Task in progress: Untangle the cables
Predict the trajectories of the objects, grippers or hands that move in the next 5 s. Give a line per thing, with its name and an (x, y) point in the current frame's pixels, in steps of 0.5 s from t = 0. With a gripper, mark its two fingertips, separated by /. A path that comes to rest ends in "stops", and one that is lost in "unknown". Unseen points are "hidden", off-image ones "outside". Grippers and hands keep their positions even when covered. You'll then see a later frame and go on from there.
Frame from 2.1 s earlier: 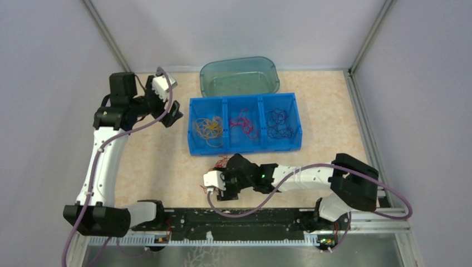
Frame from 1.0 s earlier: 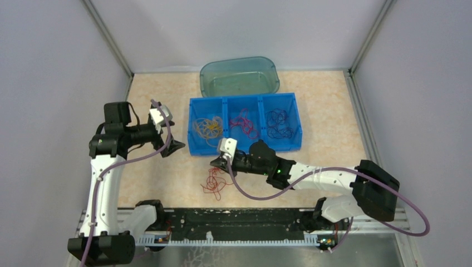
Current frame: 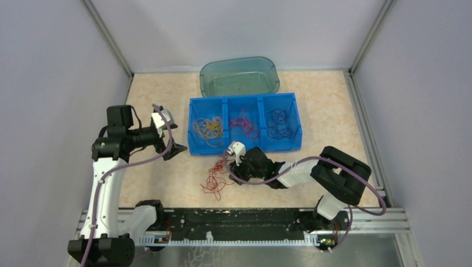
long red cable: (216, 176) (217, 176) (215, 168) (213, 168) (211, 168) (209, 167) (210, 157) (212, 141) (202, 117) (188, 103) (154, 118)
short red cable: (215, 183) (215, 184) (222, 173) (216, 172) (209, 172) (203, 171) (206, 172) (216, 179) (222, 184) (222, 191) (218, 193)
robot's left gripper: (178, 127)/(187, 147) (179, 126)/(188, 146) (195, 138)/(198, 161) (204, 150)/(205, 168) (206, 156)/(206, 156) (210, 140)/(210, 140) (209, 118)/(209, 118) (204, 97)/(204, 97) (186, 58)/(186, 58) outside outside
robot's right gripper: (229, 176)/(233, 171) (227, 172)/(227, 172) (214, 153)/(214, 153) (211, 153)/(211, 153) (209, 154)/(210, 151) (208, 159)/(213, 144) (205, 159)/(208, 153) (205, 166)/(207, 161) (207, 173)/(210, 169) (213, 178)/(216, 174) (223, 182)/(225, 179)

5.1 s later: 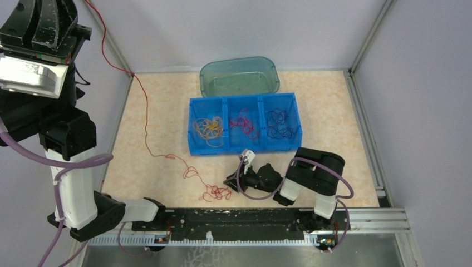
long red cable: (147, 122) (153, 110) (175, 102) (187, 97) (228, 92) (249, 113) (250, 124) (249, 124) (245, 120) (239, 119) (242, 125)
robot's left gripper: outside outside outside outside (209, 47)/(209, 47) (241, 86)/(241, 86) (243, 101)/(249, 110) (212, 71)/(227, 86) (178, 67)/(197, 80) (181, 75)/(199, 88) (181, 75)/(199, 89)
robot's right gripper: (223, 181)/(226, 178) (208, 158)/(215, 144) (193, 161)/(197, 145) (202, 137)/(202, 137) (237, 104)/(237, 104) (254, 105)/(254, 105) (251, 108)/(251, 108) (246, 106)/(246, 106) (231, 97)/(231, 97) (215, 91)/(215, 91) (243, 106)/(243, 106)

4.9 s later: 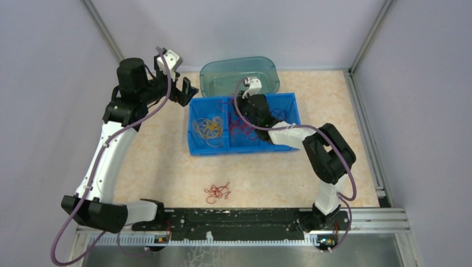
short red cable: (218, 193) (218, 193) (218, 193) (218, 193) (217, 193) (215, 184) (215, 159) (240, 125) (245, 133) stops
robot's left gripper: (181, 75)/(198, 89) (182, 75)/(199, 89) (182, 75)/(199, 90) (184, 79)/(200, 93) (186, 88)/(200, 104) (187, 97)/(200, 113) (183, 101)/(198, 116) (172, 103)/(190, 114) (167, 108)/(185, 116) (170, 126)/(187, 132) (171, 131)/(188, 136)
robot's right gripper: (231, 100)/(231, 100) (249, 100)/(249, 100) (238, 111)/(250, 110) (229, 119)/(240, 114) (224, 188)/(228, 176) (222, 186)/(222, 185) (223, 164)/(223, 164) (248, 118)/(249, 118) (247, 120)/(263, 113) (303, 116)/(325, 123) (319, 134)/(340, 143)

